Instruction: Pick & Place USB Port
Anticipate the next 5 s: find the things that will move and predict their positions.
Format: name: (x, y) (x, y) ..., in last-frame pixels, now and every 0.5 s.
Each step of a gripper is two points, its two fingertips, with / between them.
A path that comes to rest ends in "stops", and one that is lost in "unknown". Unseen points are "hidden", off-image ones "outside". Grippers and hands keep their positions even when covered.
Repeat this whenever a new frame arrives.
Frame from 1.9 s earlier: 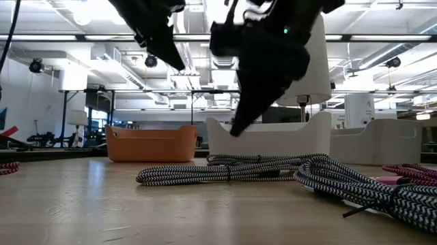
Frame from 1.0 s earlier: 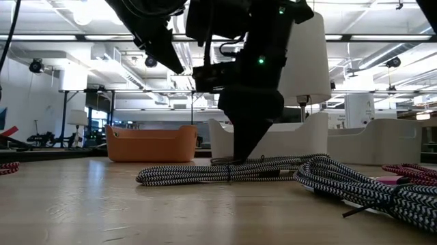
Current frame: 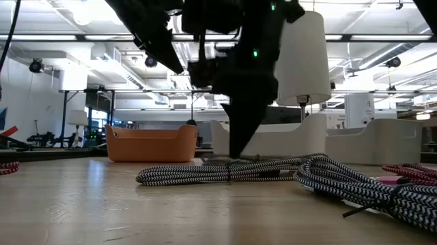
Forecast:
black-and-white braided USB cable: (262, 161) (262, 134) (262, 107) hidden hidden hidden hidden hidden hidden hidden hidden
robot's left gripper: (179, 71)/(181, 71) (179, 71)/(181, 71) (179, 71)/(181, 71) (179, 71)/(181, 71) (179, 71)/(181, 71) (179, 71)/(181, 71) (179, 71)/(181, 71) (179, 71)/(181, 71) (179, 71)/(182, 71) (185, 63)/(187, 58) (193, 61)/(191, 50)
robot's right gripper: (233, 155)/(233, 155) (242, 106)/(242, 106) (240, 92)/(240, 92) (255, 115)/(255, 115) (256, 124)/(256, 124) (251, 135)/(251, 135) (252, 136)/(252, 136) (252, 137)/(252, 137) (246, 131)/(248, 128) (247, 64)/(248, 65) (289, 59)/(288, 62)

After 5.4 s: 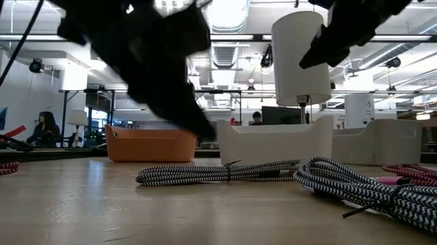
black-and-white braided USB cable: (218, 173) (216, 172) (222, 154) (226, 120) (220, 96) (226, 80) (229, 77) (229, 78) (252, 95) (270, 116) (273, 124)
robot's left gripper: (212, 137)/(212, 134) (200, 177)/(199, 178) (212, 152)/(212, 152) (211, 113)/(211, 114) (207, 91)/(207, 91) (216, 77)/(216, 78) (218, 74)/(219, 75) (219, 74)/(219, 76) (215, 65)/(218, 70) stops
robot's right gripper: (303, 64)/(301, 67) (305, 68)/(303, 72) (305, 68)/(302, 71) (293, 69)/(291, 72) (272, 78)/(268, 81) (251, 96)/(248, 90) (246, 97)/(246, 93) (246, 95)/(246, 94) (267, 107)/(267, 106) (280, 126)/(281, 126) (288, 135)/(288, 135)

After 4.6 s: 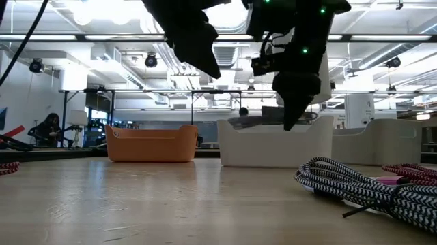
robot's left gripper: (214, 67)/(217, 72) (216, 67)/(219, 71) (215, 67)/(218, 72) (215, 68)/(218, 72) (209, 71)/(211, 76) (195, 74)/(195, 79) (196, 71)/(195, 75) (188, 76)/(184, 79) (174, 61)/(164, 64) (155, 63)/(140, 67) (152, 63)/(137, 67)
robot's right gripper: (287, 131)/(287, 130) (285, 135)/(285, 135) (284, 139)/(285, 138) (286, 143)/(287, 140) (277, 109)/(279, 109) (289, 90)/(290, 92) (294, 77)/(294, 82) (311, 83)/(315, 92) (318, 108)/(325, 118) (290, 143)/(301, 151) (318, 137)/(332, 141)

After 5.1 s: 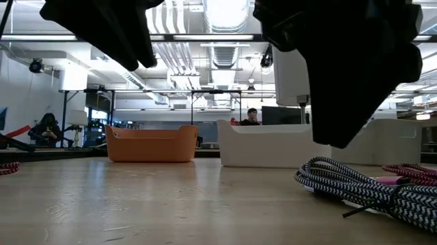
black-and-white braided USB cable: (374, 193) (377, 195) (371, 196) (356, 183) (343, 150) (309, 100) (274, 86) (280, 107) (285, 114) hidden hidden
robot's left gripper: (152, 63)/(137, 67) (151, 63)/(137, 67) (150, 64)/(135, 68) (149, 65)/(134, 69) (147, 67)/(131, 71) (142, 70)/(126, 75) stops
robot's right gripper: (320, 142)/(334, 145) (327, 166)/(341, 166) (307, 166)/(313, 167) (295, 161)/(295, 161) (251, 96)/(251, 96) (269, 59)/(269, 59) (246, 52)/(246, 52) (260, 81)/(260, 81) (265, 92)/(265, 92) (265, 106)/(269, 102) (250, 89)/(255, 86)

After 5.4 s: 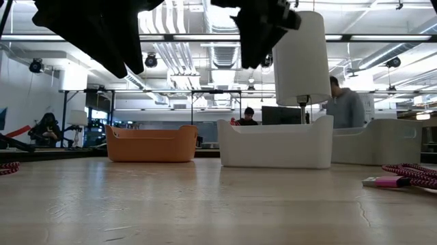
pink braided USB cable: (413, 177) (413, 177) (413, 177) (413, 177) (413, 177) (413, 177) (413, 177) (413, 173) (414, 164) (414, 155) (364, 83)
robot's left gripper: (142, 70)/(126, 75) (141, 70)/(126, 75) (139, 60)/(124, 63) (112, 44)/(97, 41) (96, 77)/(82, 75) (99, 72)/(86, 69) stops
robot's right gripper: (247, 68)/(253, 68) (303, 76)/(310, 76) (348, 82)/(355, 81) (388, 78)/(397, 78) (383, 122)/(395, 121) (387, 101)/(402, 106) (378, 143)/(392, 150) (404, 172)/(425, 175) (405, 182)/(417, 184) (396, 151)/(397, 151) (321, 44)/(321, 44)

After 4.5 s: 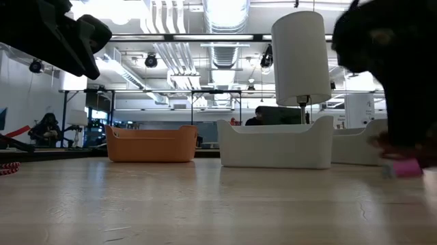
pink braided USB cable: (414, 155) (364, 83) (344, 64) (351, 82) (358, 106) (360, 118) hidden hidden hidden hidden hidden
grey plastic bin: (369, 144) (369, 144) (369, 144) (369, 144) (373, 144) (375, 144) (379, 144) stops
robot's left gripper: (99, 75)/(85, 73) (99, 74)/(85, 72) (99, 74)/(85, 72) (99, 74)/(85, 71) (99, 78)/(85, 76) (101, 76)/(87, 73) (101, 76)/(87, 73) (101, 76)/(87, 73) (97, 48)/(78, 38) (5, 64)/outside outside
robot's right gripper: (396, 151)/(397, 151) (321, 44)/(321, 44) (308, 34)/(309, 34) (326, 65)/(327, 65) (345, 93)/(346, 93) (343, 102)/(344, 101) (349, 120)/(351, 119) (351, 126)/(359, 125) (314, 89)/(324, 90) (313, 85)/(321, 86) (304, 82)/(311, 84)

